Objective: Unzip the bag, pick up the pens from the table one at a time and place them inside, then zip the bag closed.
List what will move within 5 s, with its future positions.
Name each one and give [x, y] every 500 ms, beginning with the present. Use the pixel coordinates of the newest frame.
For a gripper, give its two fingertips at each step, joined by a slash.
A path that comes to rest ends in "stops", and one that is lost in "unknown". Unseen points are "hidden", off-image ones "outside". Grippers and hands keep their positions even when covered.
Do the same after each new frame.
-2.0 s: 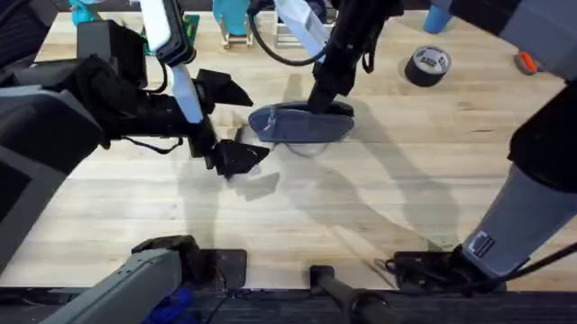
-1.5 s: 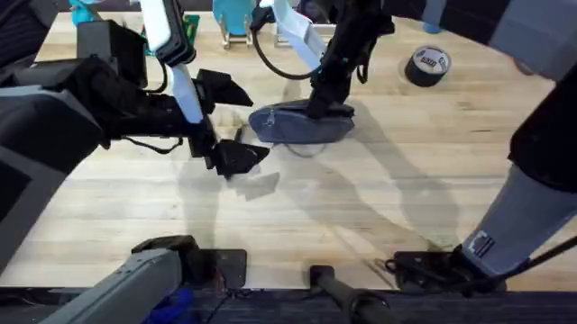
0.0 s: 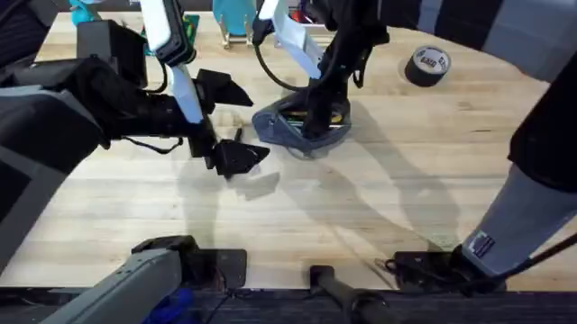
robot's left gripper: [253, 105]/[268, 145] [253, 105]/[268, 145] [248, 108]/[266, 144] [239, 104]/[262, 136] [237, 104]/[260, 136] [217, 99]/[250, 115] [181, 114]/[223, 108] [176, 117]/[217, 104] [180, 123]/[219, 106] [176, 131]/[215, 112] [182, 129]/[221, 112]
robot's right gripper: [303, 131]/[309, 100] [311, 128]/[317, 97] [319, 88]/[337, 54] [327, 95]/[351, 64] [337, 91]/[365, 61] [362, 100]/[392, 66] stops

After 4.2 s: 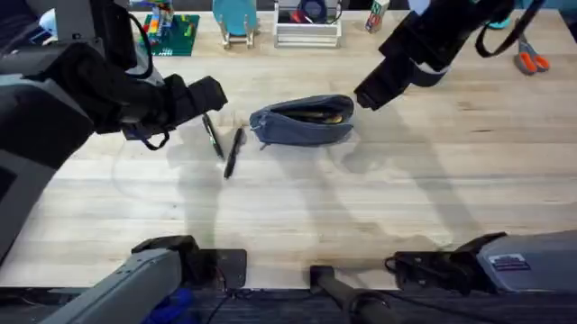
dark green pen: [213, 136] [213, 136] [213, 136] [213, 136] [213, 136] [215, 135] [217, 135] [212, 100] [227, 53] [280, 47] [302, 43]
robot's left gripper: [174, 125]/[213, 106] [179, 121]/[219, 103] [184, 131]/[222, 115] [188, 141]/[225, 126] [194, 141]/[226, 128] [215, 132]/[218, 131] [216, 131]/[216, 131] [205, 102]/[205, 102] [225, 42]/[225, 42] [290, 34]/[291, 34] [309, 35]/[309, 36]
robot's right gripper: [361, 99]/[391, 65] [360, 98]/[390, 65] [360, 98]/[390, 65] [360, 98]/[390, 65] [359, 97]/[389, 64] [359, 97]/[389, 64] [359, 97]/[389, 64] [359, 97]/[389, 64] [360, 99]/[391, 67] [364, 97]/[396, 63] [384, 100]/[418, 62]

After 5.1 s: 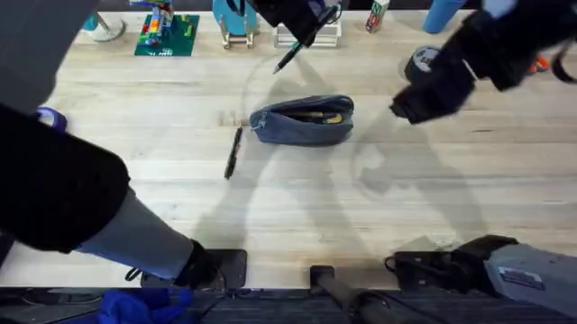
dark green pen: [305, 41] [320, 35] [341, 58] [327, 91] [304, 113] [298, 119] stops
robot's left gripper: [309, 35]/[309, 36] [323, 32]/[323, 32] [344, 57]/[344, 57] [335, 89]/[335, 89] [315, 109]/[315, 109] [303, 116]/[303, 116] [300, 98]/[304, 132] [301, 92]/[307, 126] [257, 45]/[291, 82] [212, 77]/[264, 93] [199, 82]/[252, 94]
robot's right gripper: [392, 103]/[428, 64] [427, 129]/[471, 85] [434, 136]/[483, 92] stops

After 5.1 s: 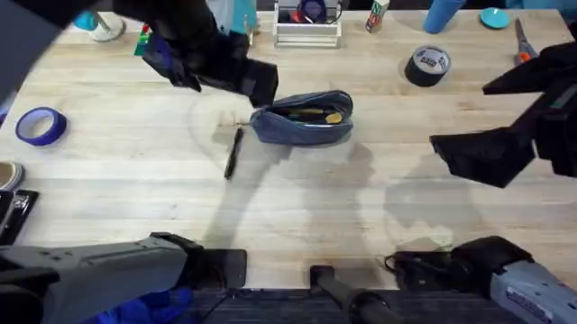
black pen: [234, 152] [234, 152] [234, 152] [234, 152] [233, 152] [232, 151] [232, 150] [223, 104] [249, 61] [292, 69] [317, 76]
robot's left gripper: [202, 87]/[253, 99] [207, 118]/[252, 125] [211, 135]/[251, 141] [208, 140]/[246, 146] [210, 147]/[247, 152] [231, 149]/[232, 149] [230, 148]/[230, 148] [222, 103]/[222, 103] [250, 59]/[250, 59] [290, 70]/[290, 70] [316, 77]/[316, 77]

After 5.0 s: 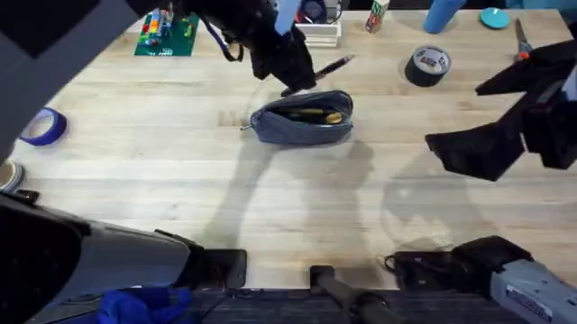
black pen: [317, 76] [328, 102] [302, 113] [303, 117] stops
robot's left gripper: [316, 77]/[316, 77] [328, 102]/[328, 102] [310, 115]/[310, 115] [305, 103]/[311, 127] [303, 96]/[314, 128] [304, 68]/[318, 101] [281, 41]/[300, 78] [243, 35]/[261, 71] [201, 13]/[213, 56] [222, 56]/[221, 98] [234, 86]/[227, 119]
robot's right gripper: [430, 132]/[477, 90] [430, 132]/[477, 90] [430, 132]/[477, 90] [430, 132]/[477, 90] [430, 132]/[477, 90] [430, 132]/[477, 90] [430, 132]/[477, 90] [426, 118]/[475, 77] [405, 100]/[453, 73] [404, 85]/[453, 58] [393, 90]/[439, 65]

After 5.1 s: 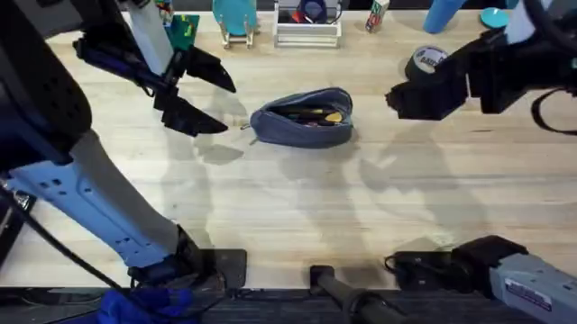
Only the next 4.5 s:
robot's right gripper: [390, 92]/[435, 66] [365, 97]/[411, 85] [298, 114]/[351, 115] [261, 115]/[316, 121] [242, 122]/[294, 134] [231, 124]/[280, 139] [223, 123]/[269, 139] [224, 117]/[267, 134] [223, 113]/[265, 130] [227, 106]/[267, 125]

